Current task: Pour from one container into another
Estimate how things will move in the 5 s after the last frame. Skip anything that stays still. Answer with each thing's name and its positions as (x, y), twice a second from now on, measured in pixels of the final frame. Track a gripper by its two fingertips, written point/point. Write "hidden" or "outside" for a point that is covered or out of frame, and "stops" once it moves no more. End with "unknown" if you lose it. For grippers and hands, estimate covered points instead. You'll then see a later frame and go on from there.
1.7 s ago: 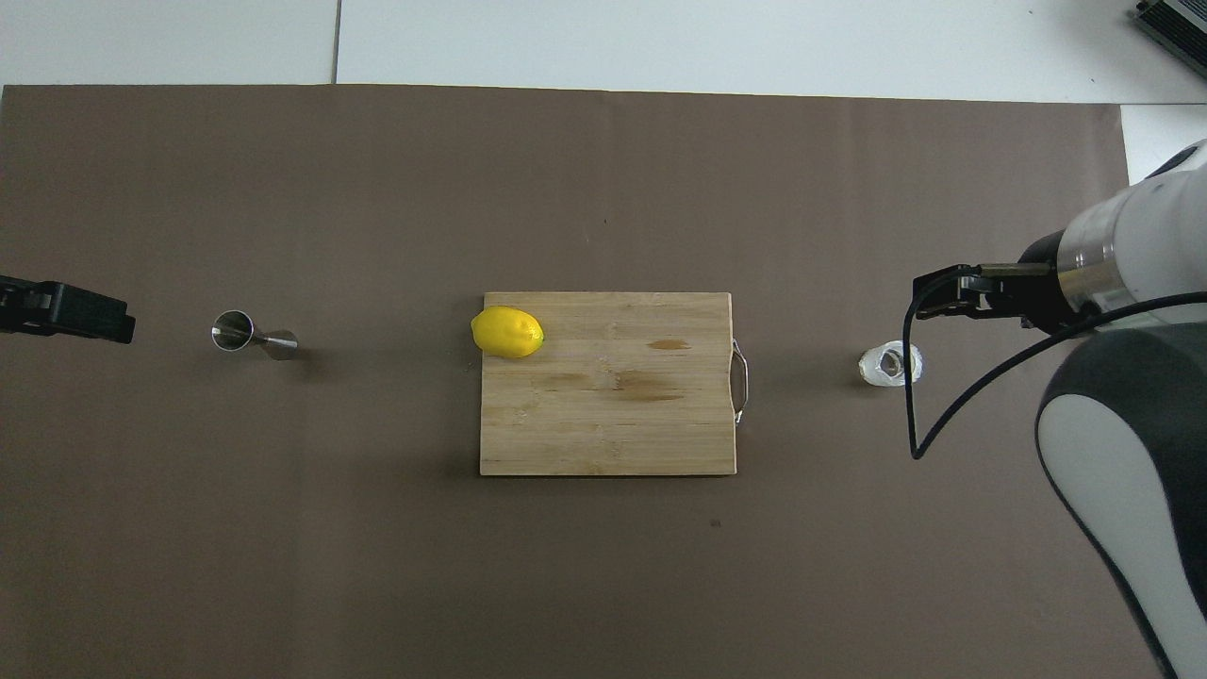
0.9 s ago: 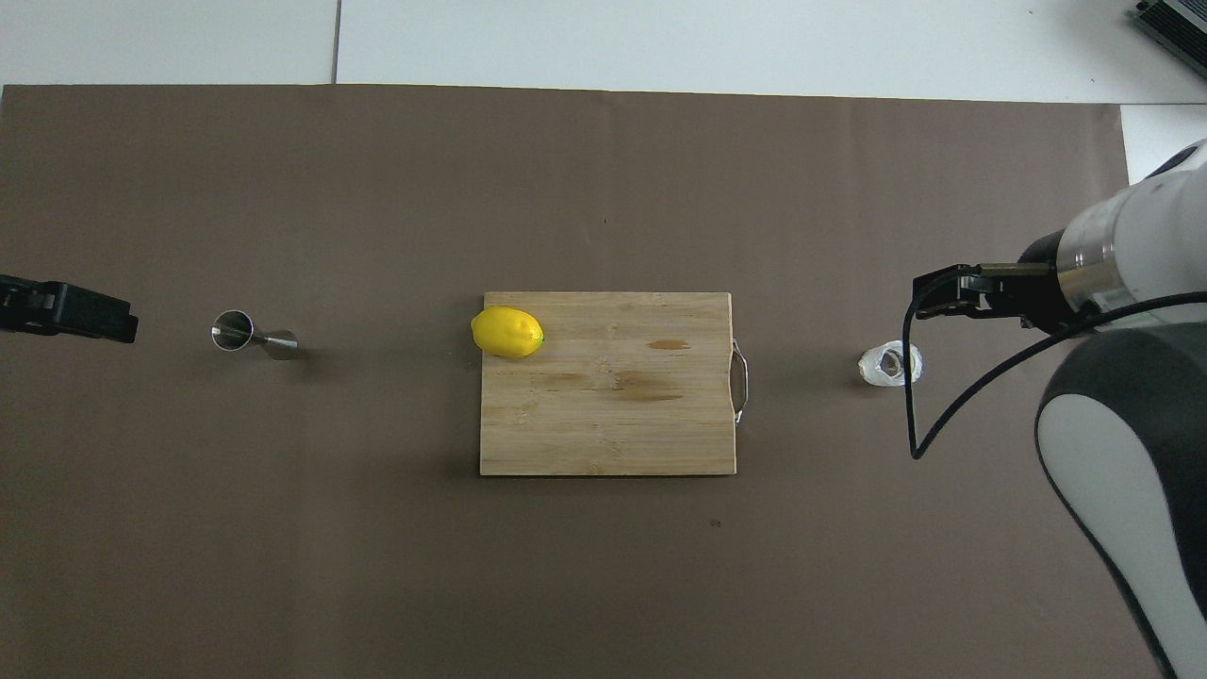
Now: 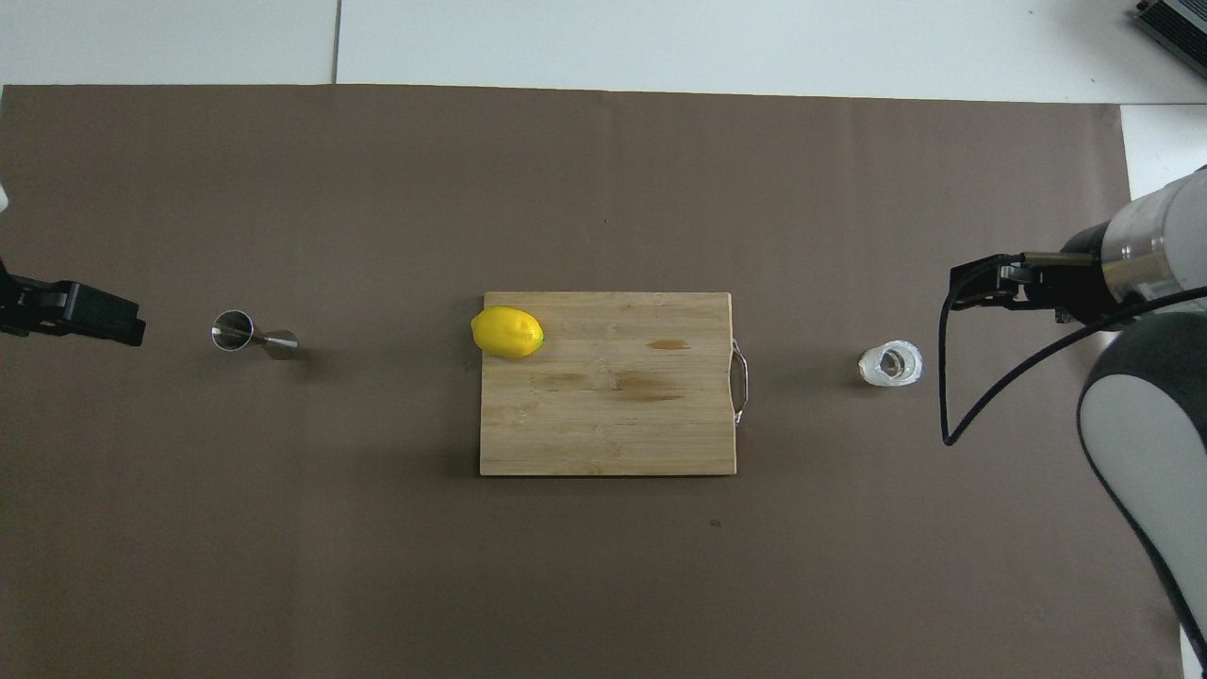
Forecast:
robot's left gripper: (128, 328)/(20, 319) (150, 318)/(65, 326) (165, 286)/(99, 327) (182, 266)/(139, 328) (225, 286)/(192, 351) (246, 293)/(218, 360) (251, 299)/(224, 365) (257, 310)/(237, 360) (258, 313)/(242, 355) (255, 311)/(239, 353) (248, 303)/(233, 347)

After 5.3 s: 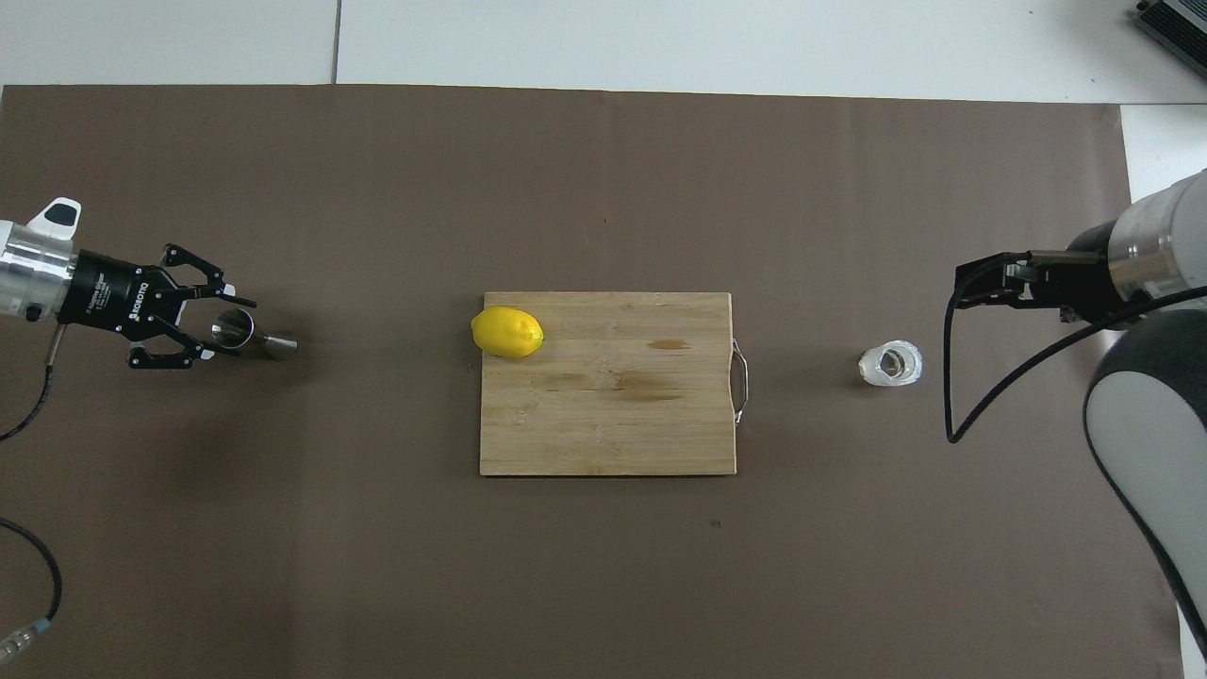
steel jigger: (251, 338) (252, 336) (253, 328) (307, 304) (440, 304) (586, 340) (648, 366) (665, 379) (660, 381) stops
robot's left gripper: (247, 301)/(231, 346) (247, 306)/(234, 343) (245, 303)/(233, 340) (298, 272)/(285, 311) (449, 261)/(434, 301) (602, 315)/(583, 354) (659, 342)/(642, 379) (675, 360)/(658, 396) (668, 360)/(651, 396) (667, 360)/(651, 397) (666, 339)/(634, 406)

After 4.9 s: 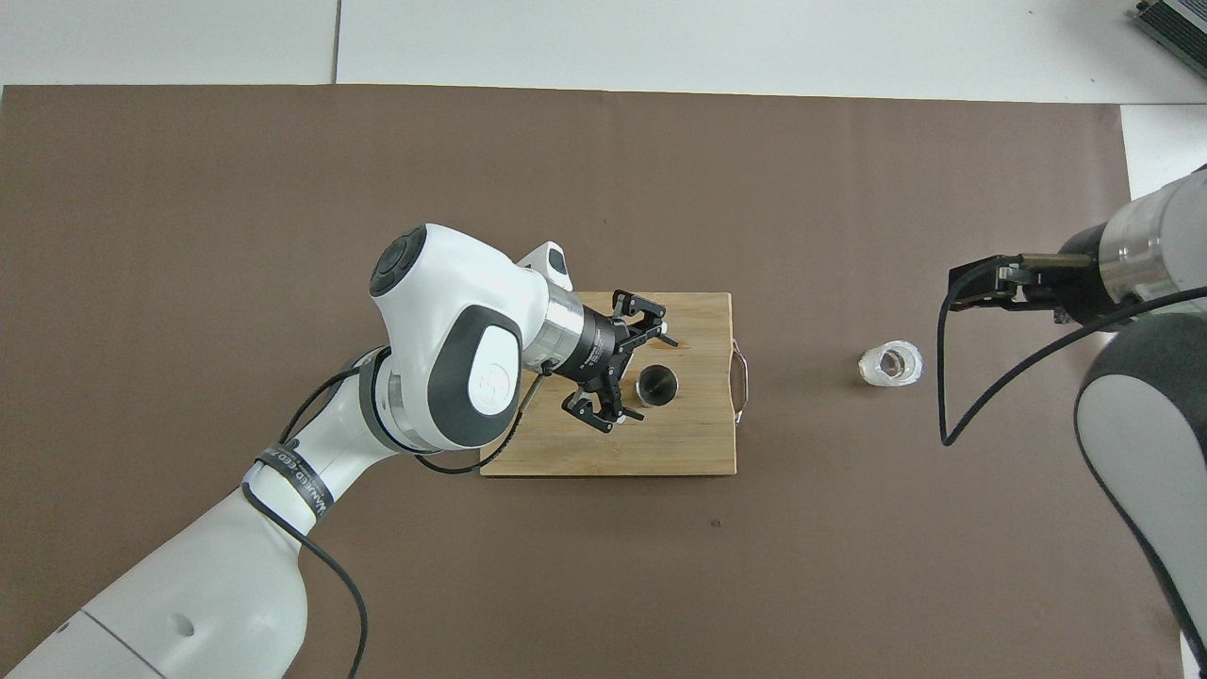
small clear glass: (890, 364) (890, 364) (890, 364) (890, 364) (890, 364) (890, 364) (890, 364) (890, 364) (890, 364) (887, 362) (848, 337)
robot's left gripper: (667, 340)/(636, 408) (629, 319)/(581, 381) (508, 287)/(451, 346) (399, 284)/(327, 335) (327, 287)/(244, 330) (245, 285)/(155, 322) (147, 303)/(48, 329) (137, 290)/(41, 316) (180, 271)/(86, 287) (153, 284)/(59, 283) (147, 330)/(52, 324)
robot's right gripper: (1055, 310)/(957, 298) (1047, 300)/(954, 319) (1035, 283)/(973, 342) (998, 289)/(973, 362) (948, 307)/(943, 379) (925, 317)/(929, 385) (897, 333)/(903, 397) (878, 336)/(886, 400) (873, 346)/(877, 389) (869, 348)/(872, 382) (833, 321)/(835, 358)

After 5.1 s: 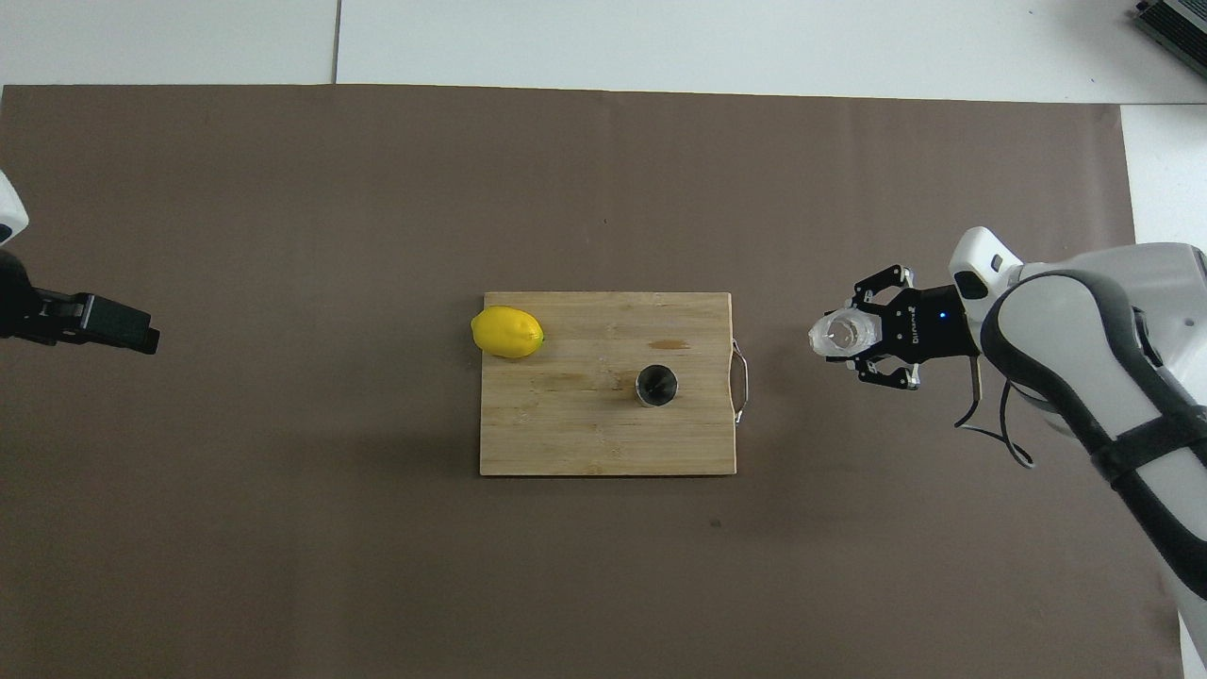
small clear glass: (843, 334) (800, 318) (761, 314) (713, 328) (694, 338) hidden hidden hidden (708, 349) (711, 355) (713, 361)
robot's left gripper: (143, 337)/(48, 330) (123, 346)/(23, 335) (113, 345)/(11, 334) (115, 358)/(14, 348) (120, 357)/(20, 347) (112, 351)/(11, 347) stops
robot's right gripper: (825, 318)/(827, 355) (786, 304)/(787, 342) (753, 299)/(755, 339) (718, 309)/(721, 350) (702, 316)/(708, 356) (689, 319)/(695, 359) (683, 318)/(691, 359) (689, 321)/(697, 361) (693, 328)/(704, 367) (697, 334)/(711, 372) (697, 340)/(714, 377)

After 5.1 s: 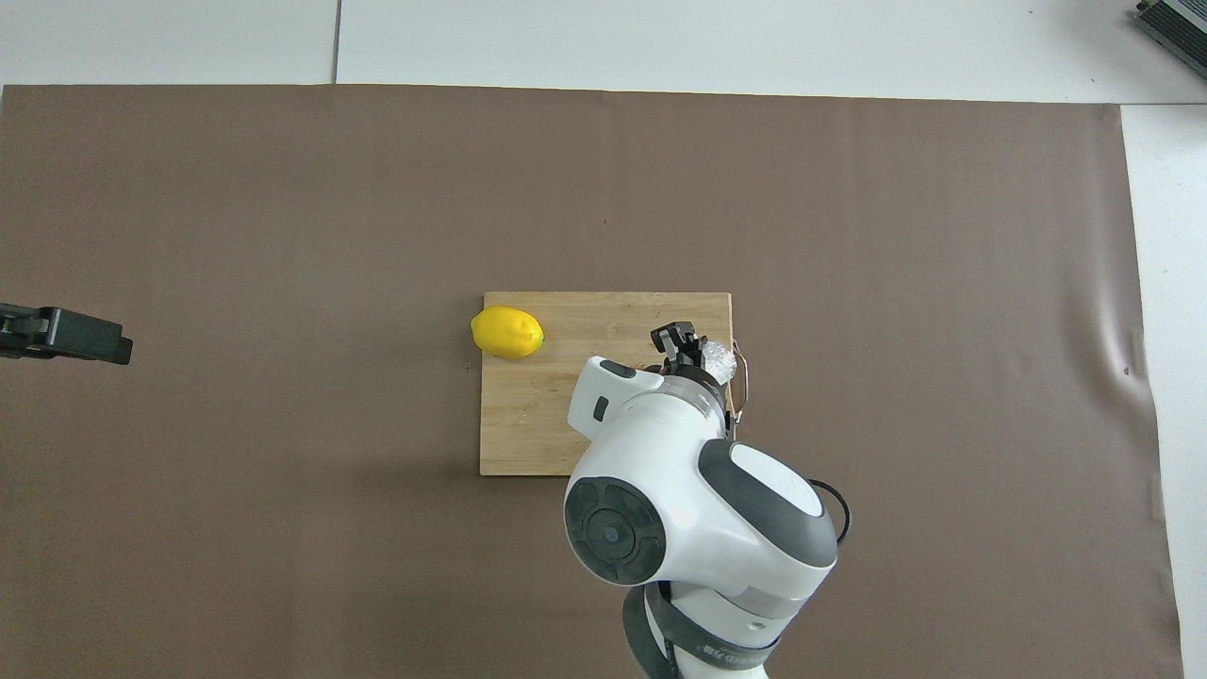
small clear glass: (713, 362) (715, 360) (715, 367) (714, 367) (711, 369) (714, 374) (734, 372) hidden (833, 344) (869, 345) (895, 356)
robot's right gripper: (698, 341)/(715, 378) (701, 337)/(719, 374) (702, 342)/(722, 379) (702, 342)/(722, 379) (699, 341)/(717, 380) (697, 354)/(709, 394) (726, 352)/(730, 393) (761, 341)/(763, 382) (833, 330)/(834, 368) (859, 328)/(860, 364) (877, 344)/(880, 378)

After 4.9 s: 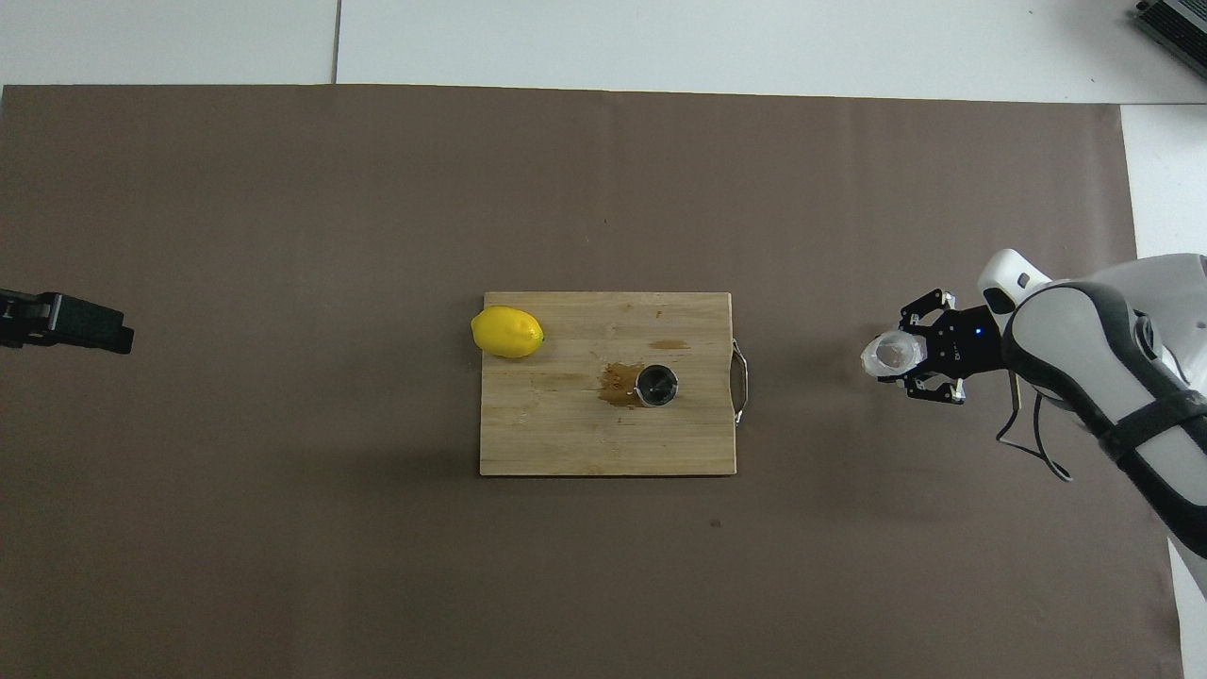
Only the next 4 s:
robot's right gripper: (877, 341)/(880, 375) (893, 335)/(896, 387) (945, 302)/(941, 370) (1002, 264)/(977, 336) (999, 237)/(941, 303) (1027, 238)/(935, 270) (1036, 258)/(939, 268) (1060, 273)/(963, 272) (1121, 306)/(1020, 299)

